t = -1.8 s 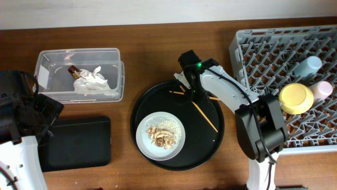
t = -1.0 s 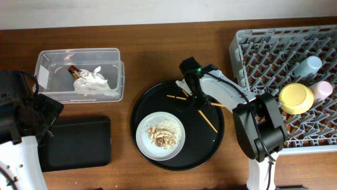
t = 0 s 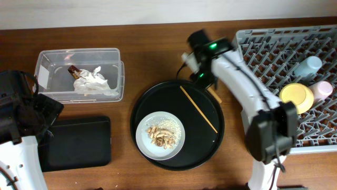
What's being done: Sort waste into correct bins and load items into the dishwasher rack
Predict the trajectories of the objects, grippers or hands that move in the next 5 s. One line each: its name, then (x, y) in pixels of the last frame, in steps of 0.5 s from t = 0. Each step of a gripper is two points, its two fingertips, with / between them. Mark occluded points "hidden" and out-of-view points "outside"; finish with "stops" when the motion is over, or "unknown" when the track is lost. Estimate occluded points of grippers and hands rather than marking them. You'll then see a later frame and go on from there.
wooden chopstick: (203, 83) (256, 53) (250, 64) (250, 69) (249, 75) (249, 78) stops
wooden chopstick: (199, 109) (199, 109) (199, 109) (199, 109) (199, 109) (199, 109) (199, 109) (200, 108) (223, 80) (250, 61) (250, 75)
robot's right gripper: (205, 83)/(205, 82) (256, 61)/(257, 61) (249, 66)/(254, 65) (243, 77)/(253, 77) (211, 82)/(223, 79) (192, 104)/(199, 100) (194, 112)/(202, 106) (200, 113)/(200, 113) (219, 71)/(219, 71) (254, 60)/(254, 60) (249, 70)/(256, 69)

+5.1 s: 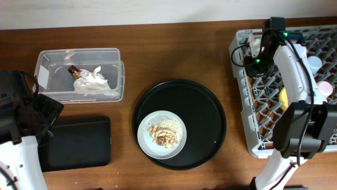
robot's left gripper: (34, 141)/(53, 110) (34, 141)/(53, 110) (34, 141)/(53, 110) (34, 141)/(53, 110) (36, 139)/(55, 108) (85, 135)/(104, 108) (126, 119)/(156, 113) (148, 101)/(177, 98) (176, 125)/(203, 130) (181, 138)/(207, 138) (170, 134)/(194, 131)
robot's right gripper: (247, 75)/(254, 74) (212, 91)/(219, 90) (187, 99)/(208, 95) (261, 83)/(290, 89) (273, 82)/(301, 92) stops

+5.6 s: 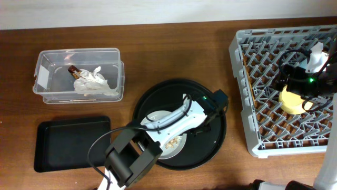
small white plate: (162, 135) (162, 135) (162, 135) (161, 135) (160, 136) (155, 136) (129, 130) (103, 125) (87, 123) (77, 127) (73, 131)
pile of food scraps and rice: (165, 133) (165, 133) (165, 133) (164, 134) (163, 135) (157, 134) (131, 128) (106, 123) (86, 121) (72, 129) (68, 136)
robot's left gripper: (180, 131)/(199, 128) (182, 134)/(197, 133) (182, 135)/(190, 134) (184, 135)/(187, 135) (183, 136)/(183, 136) (177, 136)/(177, 136) (151, 126)/(151, 126) (121, 109)/(121, 109) (104, 102)/(104, 102) (85, 105)/(85, 105) (85, 112)/(85, 112)

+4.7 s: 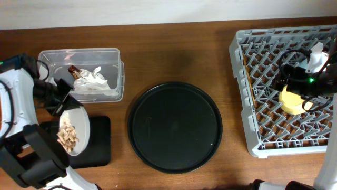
small white plate: (74, 130) (73, 131) (71, 133) (70, 134) (66, 130) (65, 125) (62, 124) (61, 130) (85, 128) (125, 122) (159, 116)
pile of food scraps and rice: (67, 134) (68, 138) (68, 141) (68, 145) stops
robot's left gripper: (84, 106)/(84, 106) (81, 113)/(81, 113) (72, 114)/(72, 114) (62, 114)/(62, 114) (51, 112)/(51, 112) (48, 108)/(48, 108) (43, 106)/(43, 106) (42, 113)/(42, 113) (57, 110)/(57, 110) (126, 105)/(126, 105) (181, 108)/(181, 108)

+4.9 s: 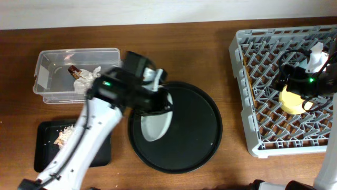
small white plate: (157, 116) (166, 118) (176, 119) (183, 123) (185, 125) (185, 125) (185, 125) (185, 125) (185, 125) (186, 124) (209, 97)
robot's left gripper: (174, 108)/(174, 108) (199, 115)/(199, 115) (199, 121)/(199, 121) (199, 126)/(209, 129) (165, 105)/(176, 106) (94, 111)/(121, 100) (91, 111)/(118, 99) stops
robot's right gripper: (273, 82)/(301, 93) (272, 82)/(301, 93) (273, 82)/(301, 93) (273, 82)/(301, 93) (273, 82)/(301, 93) (273, 82)/(301, 93) (263, 80)/(288, 92) (205, 128)/(226, 128) (198, 123)/(216, 124) (206, 126)/(208, 126) (227, 101)/(227, 101)

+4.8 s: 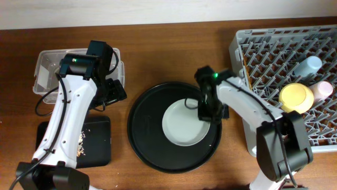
small white plate: (186, 122) (244, 61) (268, 46) (257, 53) stops
robot's right gripper: (211, 121)/(211, 121) (273, 67)/(273, 67) (294, 55)/(294, 55) (271, 55)/(278, 56) (267, 60)/(302, 70) (269, 123)/(304, 137) (252, 139)/(283, 154) (241, 122)/(269, 131) (239, 120)/(266, 119) (243, 110)/(269, 109) (236, 116)/(263, 112)

